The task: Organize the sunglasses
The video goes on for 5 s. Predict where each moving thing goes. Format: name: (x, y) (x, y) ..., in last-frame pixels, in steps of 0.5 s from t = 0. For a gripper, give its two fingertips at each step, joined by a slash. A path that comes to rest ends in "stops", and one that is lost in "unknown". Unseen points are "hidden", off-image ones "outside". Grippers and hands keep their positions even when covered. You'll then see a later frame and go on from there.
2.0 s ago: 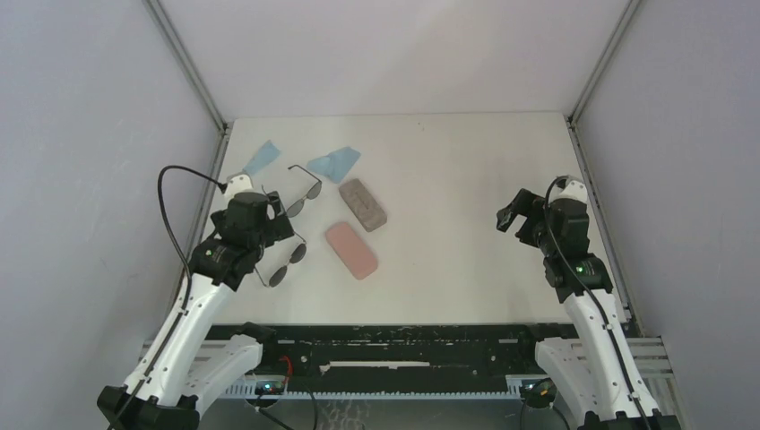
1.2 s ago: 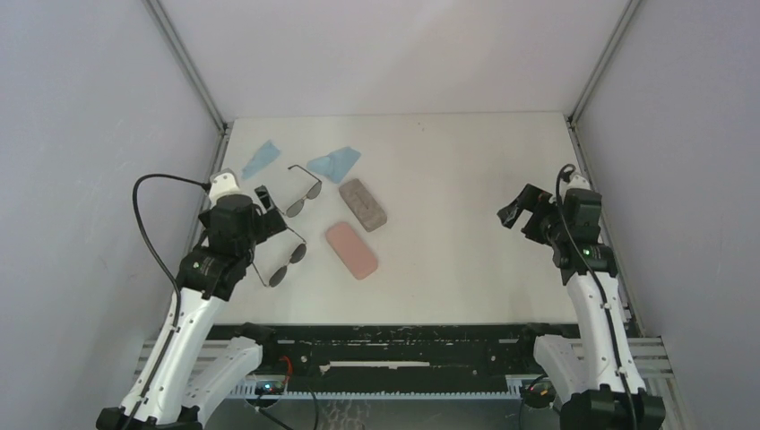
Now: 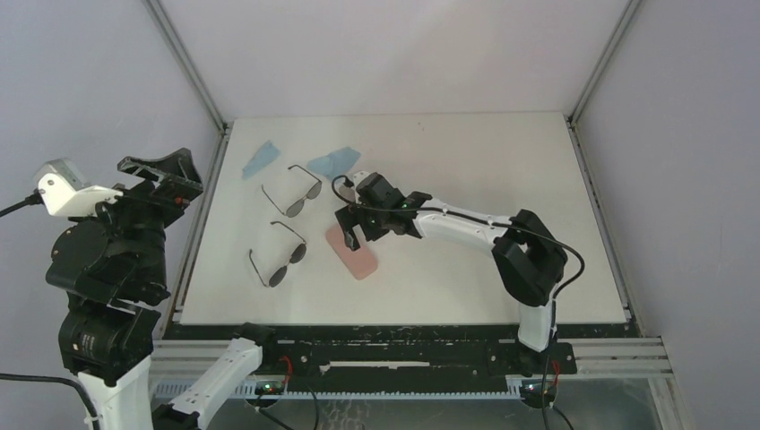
pink glasses case: (352, 249) (352, 249) (352, 249) (353, 249) (362, 249) (412, 222) (452, 210) (412, 225) (395, 232) (388, 241) (386, 246)
left gripper: (185, 150)/(121, 164) (179, 152)/(113, 170) (172, 154)/(105, 176) (172, 160)/(106, 183) (223, 182)/(185, 194) (266, 198)/(238, 205) (324, 206)/(281, 192) (357, 212)/(335, 194) (373, 238)/(362, 204) (384, 259)/(375, 219) (386, 265)/(376, 224)
right gripper: (353, 249)/(373, 238) (347, 255)/(368, 241) (342, 261)/(363, 245) (343, 264)/(366, 246) (355, 263)/(376, 246) (406, 235)/(427, 229) (443, 214)/(467, 207) (409, 233)/(424, 218) (396, 247)/(405, 221) (391, 260)/(398, 226) (390, 267)/(395, 229)

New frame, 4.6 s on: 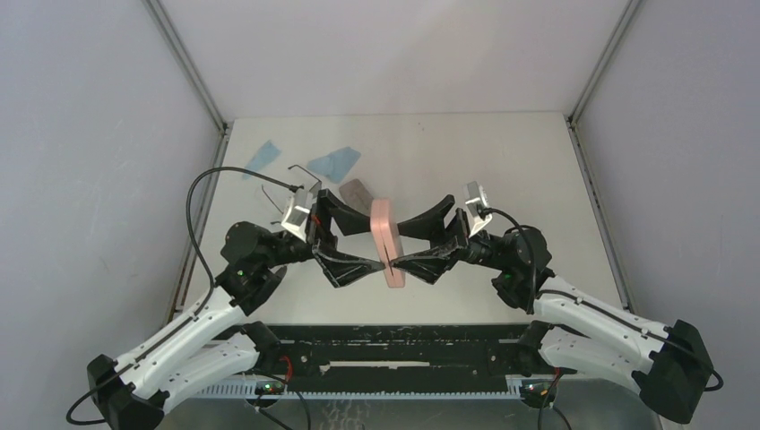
pink glasses case: (387, 244) (386, 247) (384, 249) (383, 238) (386, 218) (406, 212) (435, 214) (441, 228) (438, 237) (435, 243) (435, 244)
left gripper: (386, 265)/(378, 223) (386, 266)/(375, 224) (385, 265)/(374, 225) (384, 249)/(370, 219) (381, 226)/(360, 207) (366, 222)/(337, 206) (338, 220)/(309, 209) (315, 223)/(296, 213) stops
right gripper: (391, 264)/(397, 227) (389, 268)/(394, 231) (388, 270)/(393, 233) (386, 257)/(397, 224) (387, 232)/(410, 209) (404, 224)/(431, 208) (428, 218)/(452, 207) (426, 214)/(450, 211) (419, 216)/(452, 226) (413, 218)/(448, 232) (410, 218)/(444, 234)

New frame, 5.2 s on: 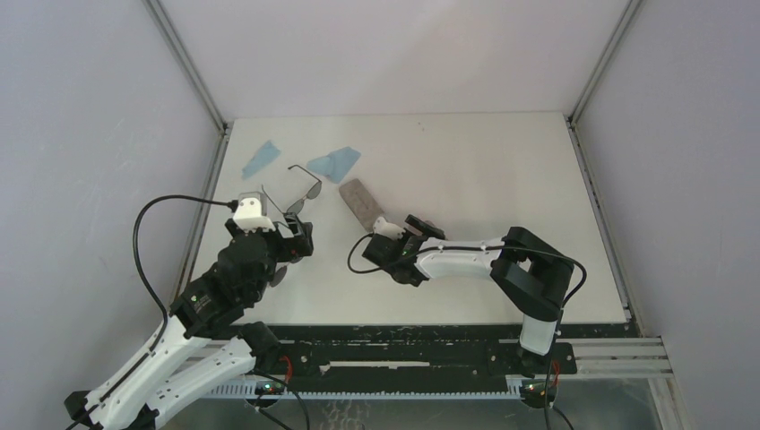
right gripper: (408, 219)/(443, 235) (405, 215)/(438, 234) (408, 272)/(427, 262) (445, 239)/(462, 236) (449, 239)/(464, 236) (449, 243)/(457, 241) (454, 244)/(460, 243) (446, 254)/(452, 256) (458, 237)/(466, 242) (450, 230)/(462, 229) (445, 233)/(457, 229)

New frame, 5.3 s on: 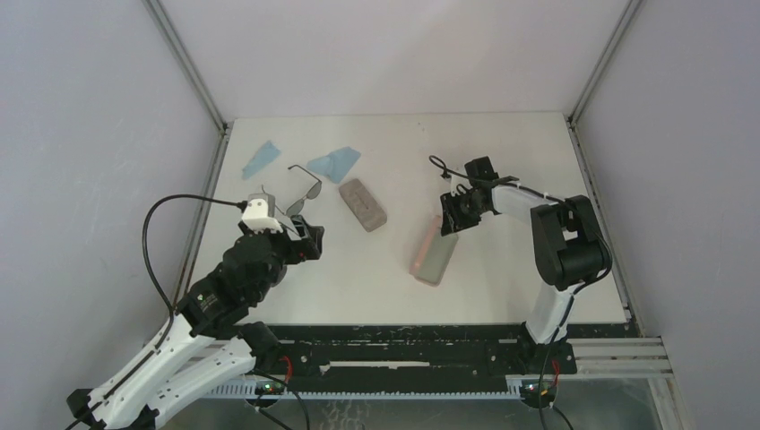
pink glasses case: (433, 251) (429, 251) (419, 222) (420, 209) stops
left gripper: (323, 228)/(298, 215) (324, 230)/(298, 217) (321, 229)/(298, 217) (319, 229)/(298, 217) (315, 219)/(297, 214) (301, 181)/(285, 184) (288, 139)/(272, 142) (285, 118)/(270, 121) (294, 104)/(278, 107) (330, 107)/(313, 111) (338, 125)/(320, 128)
right gripper: (443, 235)/(455, 230) (445, 235)/(451, 233) (447, 224)/(452, 222) (448, 212)/(454, 212) (451, 205)/(461, 207) (452, 213)/(463, 220) (443, 237)/(454, 248) (440, 240)/(452, 251) (437, 242)/(449, 252) stops

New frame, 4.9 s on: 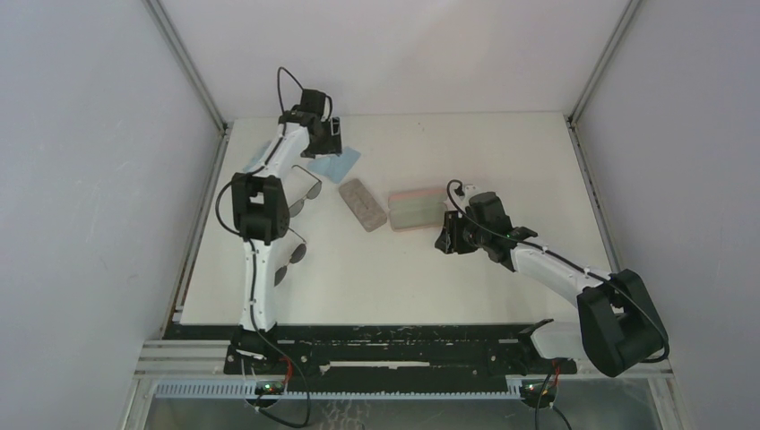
light blue cleaning cloth: (335, 164) (335, 164) (335, 164) (336, 164) (337, 162) (342, 174) (354, 217) (366, 257) (379, 272) stops
left gripper: (337, 120)/(321, 124) (343, 165)/(315, 167) (339, 169)/(320, 170) (335, 171)/(325, 171) (332, 163)/(328, 163) (336, 166)/(332, 166) (348, 211)/(344, 211) (362, 253)/(358, 253) (395, 280)/(391, 281) (402, 267)/(392, 274) (351, 253)/(341, 260)
right gripper: (436, 245)/(448, 253) (436, 245)/(448, 253) (436, 245)/(448, 253) (436, 244)/(448, 253) (437, 241)/(449, 251) (439, 239)/(452, 250) (443, 242)/(456, 256) (446, 245)/(460, 262) (450, 248)/(464, 266) (460, 248)/(472, 266) (422, 270)/(435, 284)

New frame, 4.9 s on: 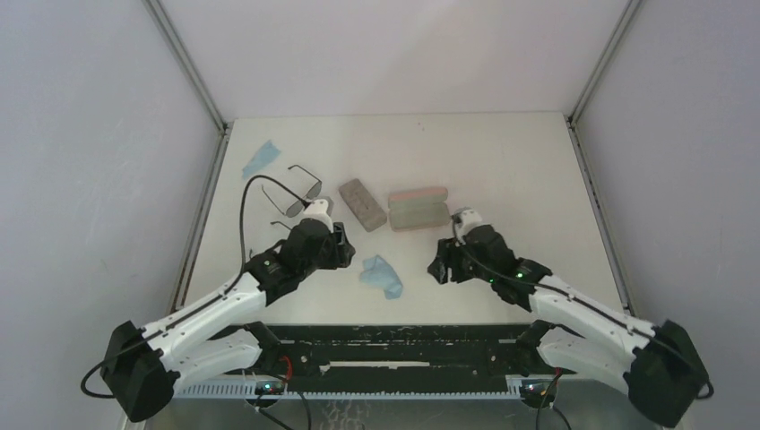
left gripper: (353, 253)/(344, 263) (336, 252)/(316, 241) (332, 254)/(309, 237) (335, 255)/(312, 237) (346, 259)/(326, 238) (358, 265)/(343, 239) (368, 261)/(356, 235) (373, 260)/(365, 237) (375, 264)/(374, 243) (375, 266)/(376, 253) (375, 266)/(376, 261)
right gripper: (429, 270)/(441, 283) (370, 272)/(384, 292) (359, 273)/(371, 293) (364, 273)/(376, 292) (379, 271)/(388, 285) (396, 269)/(402, 276) (406, 260)/(411, 264) (410, 254)/(415, 259) stops

